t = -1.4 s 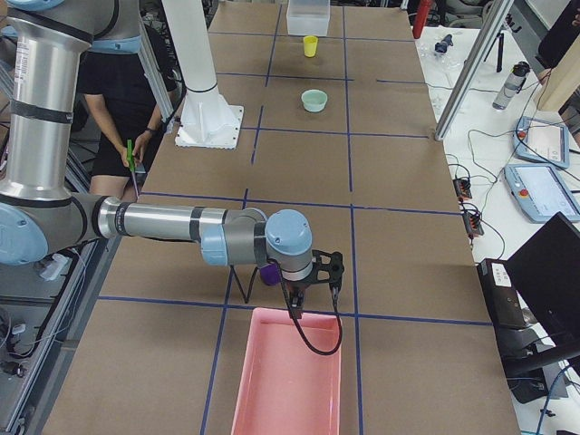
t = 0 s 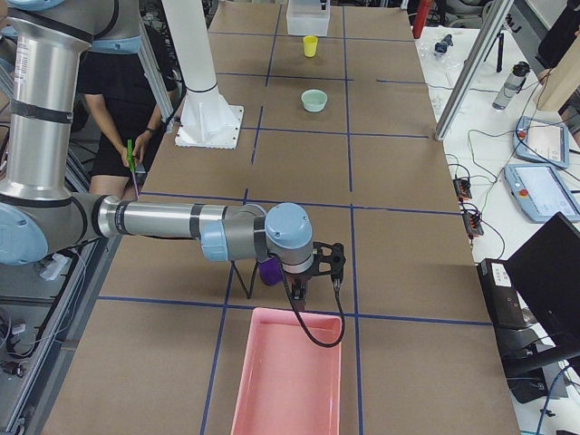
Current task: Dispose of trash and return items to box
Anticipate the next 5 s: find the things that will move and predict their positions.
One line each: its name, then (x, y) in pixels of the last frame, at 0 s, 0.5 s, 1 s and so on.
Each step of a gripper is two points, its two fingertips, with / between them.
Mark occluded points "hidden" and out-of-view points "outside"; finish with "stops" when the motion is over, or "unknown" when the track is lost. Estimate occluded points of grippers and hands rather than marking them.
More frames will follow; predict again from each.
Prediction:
robot's left gripper: (323, 8)/(322, 15) (313, 26)/(312, 32) (311, 35)/(310, 42) (311, 41)/(311, 48) (310, 47)/(310, 50) (311, 46)/(311, 46) (315, 32)/(315, 32) (332, 6)/(332, 6) outside outside outside
robot's right gripper: (305, 270)/(303, 303) (306, 269)/(303, 302) (306, 269)/(304, 301) (306, 269)/(303, 301) (306, 268)/(303, 301) (308, 261)/(307, 294) (311, 252)/(310, 284) (314, 227)/(311, 257) (304, 224)/(304, 251) (287, 226)/(290, 249) (278, 234)/(280, 257)

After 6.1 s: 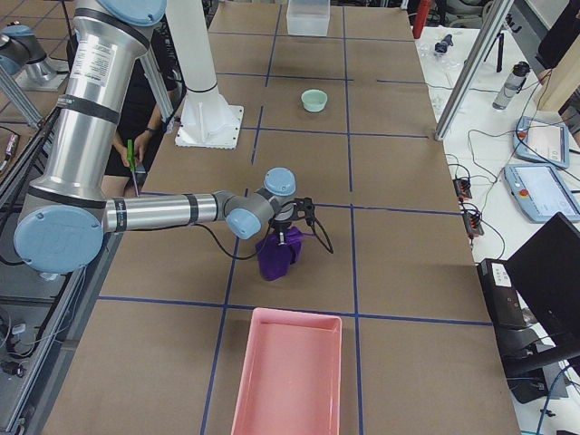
purple cloth: (278, 253) (291, 235) (304, 225) (316, 215) (325, 214) (329, 224) (332, 233) (325, 261) (304, 314) (283, 366) (278, 384)
robot's left gripper: outside outside outside (311, 2)/(311, 3) (309, 12)/(308, 12) (309, 17)/(309, 17) (312, 16)/(310, 19) (322, 6)/(315, 13) outside/(327, 5) (340, 2)/(336, 10) (338, 24)/(335, 30)
robot's right gripper: (280, 239)/(281, 241) (288, 218)/(288, 220) (299, 198)/(299, 201) (310, 191)/(310, 194) (318, 194)/(319, 197) (324, 201)/(324, 204) (327, 212)/(327, 215) (318, 246)/(319, 248) (296, 319)/(297, 322) (277, 367)/(278, 373) (281, 338)/(282, 369)

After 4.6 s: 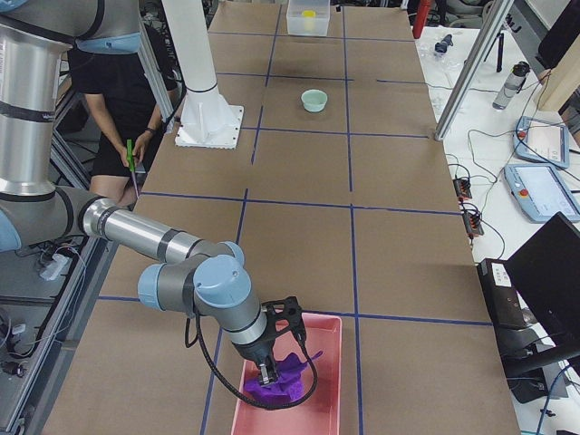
pale green bowl: (314, 101) (314, 101) (314, 101) (314, 101) (314, 101) (313, 101) (311, 101) (317, 88) (326, 71) (335, 54) (339, 33)
robot's left gripper: (341, 9)/(337, 16) (335, 30)/(333, 35) (326, 50)/(326, 56) (321, 67)/(322, 74) (311, 82)/(313, 91) (307, 91)/(309, 99) (308, 96)/(309, 100) (310, 92)/(310, 93) (328, 68)/(328, 68) (334, 53)/(334, 53) (339, 34)/(339, 34)
robot's right gripper: (274, 368)/(276, 377) (288, 321)/(288, 357) (310, 286)/(308, 320) (321, 267)/(320, 298) (323, 262)/(322, 293) (324, 255)/(323, 285) (322, 254)/(321, 285) (322, 255)/(321, 285) (320, 259)/(319, 289) (317, 270)/(315, 301) (315, 277)/(312, 309)

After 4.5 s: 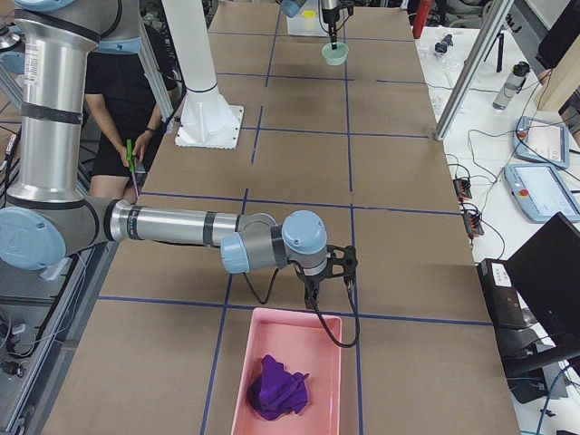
pale green bowl: (335, 53) (339, 33) (342, 14) (340, 4) hidden (311, 1) (311, 3) (310, 6) stops
robot's left gripper: (334, 52)/(334, 53) (339, 34)/(339, 34) (343, 12)/(343, 13) (341, 2)/(340, 2) outside outside outside outside outside outside outside
robot's right gripper: (317, 270)/(315, 302) (315, 277)/(312, 310) (316, 275)/(313, 308) (323, 270)/(321, 303) (328, 266)/(326, 299) (329, 263)/(327, 296) stops

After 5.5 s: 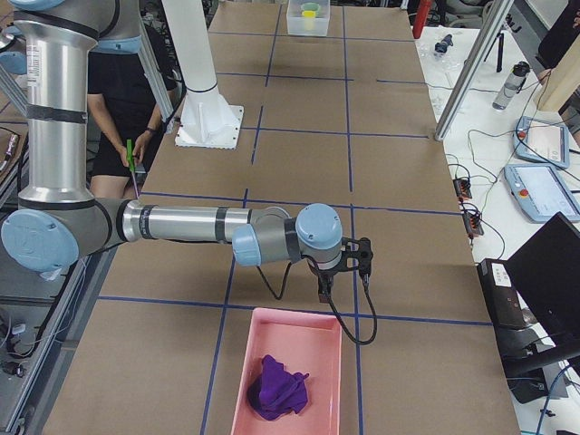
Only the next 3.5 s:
robot's right gripper: (329, 262)/(328, 294) (326, 262)/(325, 295) (323, 265)/(323, 298) (322, 271)/(322, 304) stops

